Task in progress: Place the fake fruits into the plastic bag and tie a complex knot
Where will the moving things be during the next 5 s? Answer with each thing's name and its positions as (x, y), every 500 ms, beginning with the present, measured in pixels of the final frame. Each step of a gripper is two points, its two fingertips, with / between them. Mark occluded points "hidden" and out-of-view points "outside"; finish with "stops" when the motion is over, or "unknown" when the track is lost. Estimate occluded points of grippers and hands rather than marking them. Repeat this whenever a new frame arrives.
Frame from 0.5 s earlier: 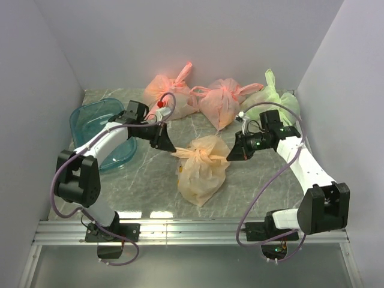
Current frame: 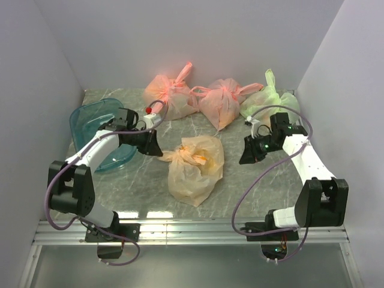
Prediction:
orange plastic bag with fruit: (196, 169) (196, 169) (196, 170) (195, 170) (194, 170) (194, 168) (194, 167) (199, 164) (201, 157) (209, 164) (227, 166)
robot's left gripper: (162, 154)/(163, 155) (157, 141)/(167, 149) (150, 133)/(160, 142) (151, 139)/(157, 153) (166, 150)/(168, 169) (168, 156)/(168, 156) (152, 157)/(152, 157) (152, 157)/(152, 157) (150, 137)/(150, 137) (127, 145)/(127, 145) (130, 140)/(135, 148)
robot's right gripper: (239, 163)/(241, 161) (209, 166)/(216, 157) (203, 167)/(207, 160) (205, 163)/(205, 163) (204, 160)/(204, 160) (207, 156)/(207, 156) (225, 157)/(225, 157) (239, 160)/(239, 160) (244, 149)/(244, 149) (261, 159)/(261, 159) (263, 164)/(263, 164)

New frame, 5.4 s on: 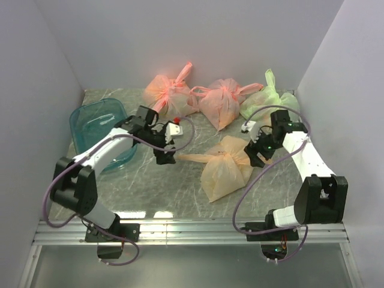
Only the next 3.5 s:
orange plastic bag with fruit: (226, 166) (228, 166) (229, 166) (217, 156) (202, 153) (198, 156) stops
robot's left gripper: (173, 144)/(175, 162) (192, 150)/(192, 167) (197, 151)/(197, 164) (190, 152)/(190, 152) (170, 144)/(170, 144) (165, 150)/(166, 150) (149, 128)/(166, 129) (126, 109)/(145, 113)
robot's right gripper: (252, 165)/(259, 152) (253, 168)/(259, 156) (263, 168)/(268, 156) (258, 155)/(258, 155) (242, 149)/(242, 149) (237, 154)/(237, 154) (236, 143)/(250, 141) (239, 133)/(255, 132)

